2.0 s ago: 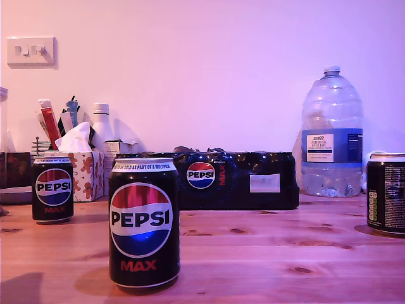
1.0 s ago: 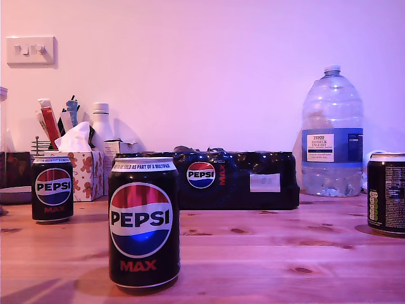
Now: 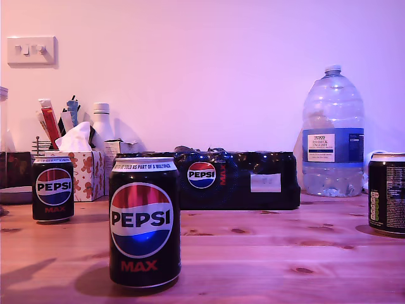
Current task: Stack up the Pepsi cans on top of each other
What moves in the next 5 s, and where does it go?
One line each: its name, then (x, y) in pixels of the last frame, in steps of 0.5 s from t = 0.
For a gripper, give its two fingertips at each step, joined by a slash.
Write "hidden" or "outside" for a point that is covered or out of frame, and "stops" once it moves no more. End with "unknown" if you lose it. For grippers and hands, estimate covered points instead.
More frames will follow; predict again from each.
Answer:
black Pepsi Max can: (391, 194) (391, 194) (391, 194) (392, 193) (393, 193) (393, 193) (383, 193) (386, 189) (377, 172) (374, 165) (374, 165)
left gripper: outside outside (20, 150)/(0, 151) (21, 151)/(0, 151) (21, 151)/(0, 151) (22, 151)/(0, 152) (21, 153)/(0, 153) (21, 153)/(0, 153) (19, 151)/(0, 151) (16, 159)/(0, 159) (22, 163)/(0, 162)
right gripper: outside outside (379, 168)/(404, 164) (371, 180)/(404, 175) (368, 190)/(404, 183) (368, 194)/(401, 187) (357, 194)/(389, 187) (359, 188)/(391, 182) (350, 174)/(382, 168) (345, 168)/(378, 162) (346, 168)/(378, 162)

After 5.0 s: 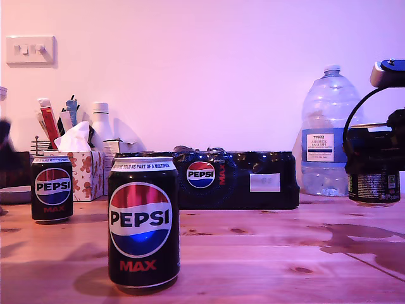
black Pepsi Max can: (53, 190) (53, 190) (53, 190) (53, 190) (53, 190) (55, 190) (63, 181) (71, 159) (78, 133) (99, 98) (93, 57)
black Pepsi Max can: (374, 165) (374, 165) (373, 164) (373, 164) (373, 164) (373, 164) (372, 164) (372, 164) (372, 164) (372, 164) (366, 162)
left gripper: (22, 163)/(0, 162) (49, 158)/(10, 157) (62, 170)/(16, 170) (77, 179)/(29, 178) (75, 188)/(30, 185) (73, 189)/(40, 184) (79, 180)/(50, 176) (83, 158)/(57, 155) (89, 132)/(64, 130) (109, 97)/(84, 100) (107, 51)/(85, 63)
right gripper: (346, 168)/(378, 162) (345, 168)/(378, 162) (345, 167)/(378, 161) (344, 167)/(377, 161) (345, 167)/(378, 161) (344, 167)/(377, 161) (344, 167)/(377, 161) (344, 167)/(377, 161) (344, 167)/(377, 161) (344, 167)/(377, 161) (338, 165)/(370, 160)

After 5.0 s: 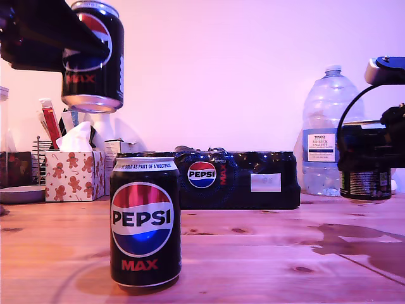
black Pepsi Max can: (93, 57) (104, 52) (115, 46) (131, 56) (137, 71) (150, 77) (148, 89) (146, 92) stops
left gripper: (107, 51)/(85, 63) (117, 43)/(95, 58) (128, 36)/(104, 53) (146, 49)/(122, 63) (155, 71)/(129, 79) (168, 78)/(142, 85) (167, 92)/(141, 98) (164, 96)/(139, 101) (162, 96)/(137, 101) (162, 96)/(137, 101) (164, 99)/(133, 104)

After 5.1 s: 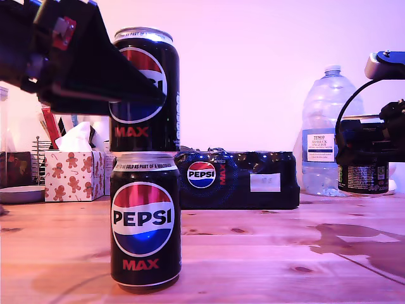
black Pepsi Max can: (363, 156) (360, 156) (353, 150) (310, 74) (264, 0) (221, 0) (183, 0) (161, 0) (155, 0) (149, 0) (145, 0)
left gripper: (165, 99)/(133, 104) outside outside outside (60, 33)/(39, 32) (43, 75)/(27, 75) (39, 86)/(23, 86) stops
right gripper: (336, 160)/(368, 155) (333, 160)/(364, 154) (326, 153)/(358, 148) outside outside outside outside outside outside outside outside

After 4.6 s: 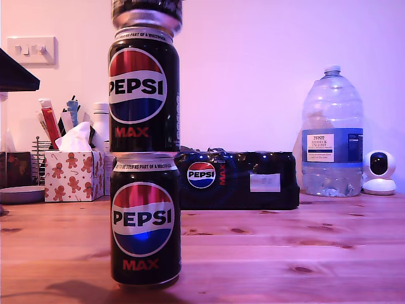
left gripper: (39, 85)/(23, 85) (39, 86)/(23, 86) (39, 87)/(23, 87) (38, 90)/(23, 90) (38, 94)/(22, 94) stops

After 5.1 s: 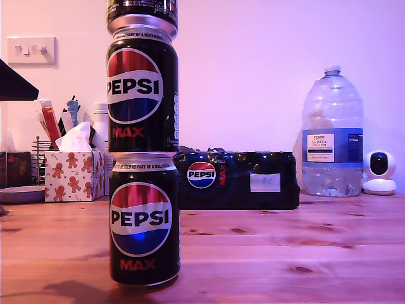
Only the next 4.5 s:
left gripper: (38, 95)/(22, 95) (39, 97)/(23, 97) (39, 97)/(23, 97) (39, 98)/(23, 98) (40, 91)/(24, 91) (35, 77)/(19, 78) (19, 73)/(5, 74) (10, 77)/(0, 78) outside (4, 88)/(0, 89)

